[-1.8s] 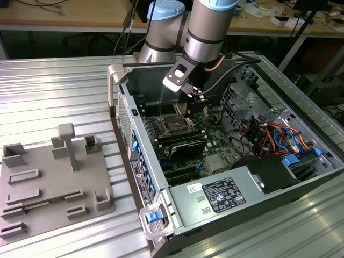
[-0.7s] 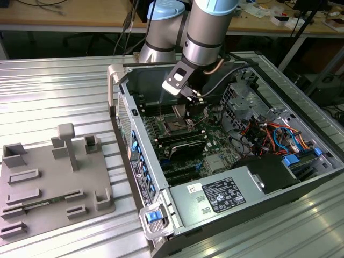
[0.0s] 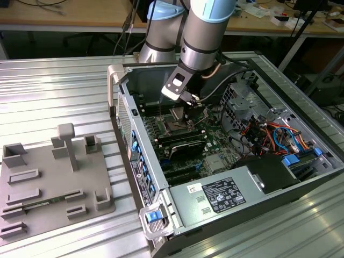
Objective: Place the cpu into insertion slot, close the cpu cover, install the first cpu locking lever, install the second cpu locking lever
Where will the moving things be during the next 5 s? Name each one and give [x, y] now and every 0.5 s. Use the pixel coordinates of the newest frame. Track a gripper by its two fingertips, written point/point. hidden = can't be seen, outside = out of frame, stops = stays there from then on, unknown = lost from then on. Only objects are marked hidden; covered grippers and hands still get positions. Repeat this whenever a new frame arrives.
square silver CPU: [178, 113] [177, 114] [175, 116] [175, 117] [175, 117] [175, 119] stops
gripper: [186, 118]/[180, 106] [184, 117]/[177, 106] [183, 120]/[177, 108] [182, 121]/[176, 109] [182, 121]/[176, 110] [182, 123]/[176, 111] stops

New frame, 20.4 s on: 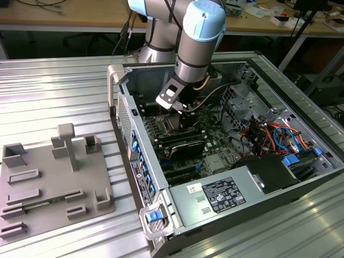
gripper: [183, 127]/[175, 111] [182, 126]/[175, 110] [183, 126]/[175, 110] [183, 126]/[175, 110] [184, 124]/[176, 108] [182, 120]/[178, 112] [180, 118]/[179, 115] stops

